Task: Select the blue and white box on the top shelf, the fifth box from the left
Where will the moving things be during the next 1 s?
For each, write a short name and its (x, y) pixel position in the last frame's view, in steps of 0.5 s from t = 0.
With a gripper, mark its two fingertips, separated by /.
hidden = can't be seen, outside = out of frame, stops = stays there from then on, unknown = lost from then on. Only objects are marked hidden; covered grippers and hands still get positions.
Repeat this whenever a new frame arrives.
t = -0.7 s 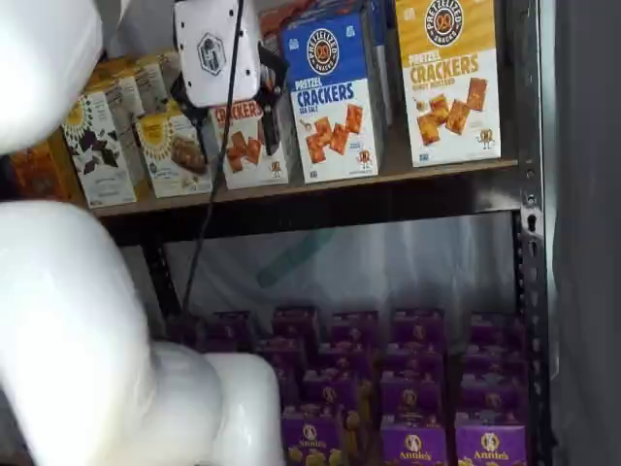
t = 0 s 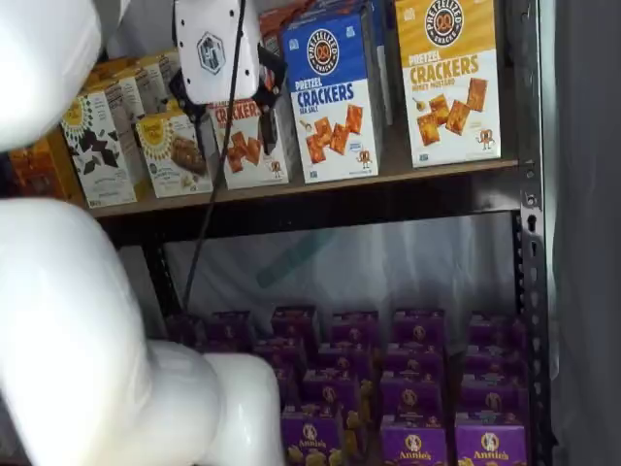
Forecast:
white gripper with black fingers: (205, 161)/(269, 154) (231, 137)/(290, 126) (248, 116)/(307, 105)

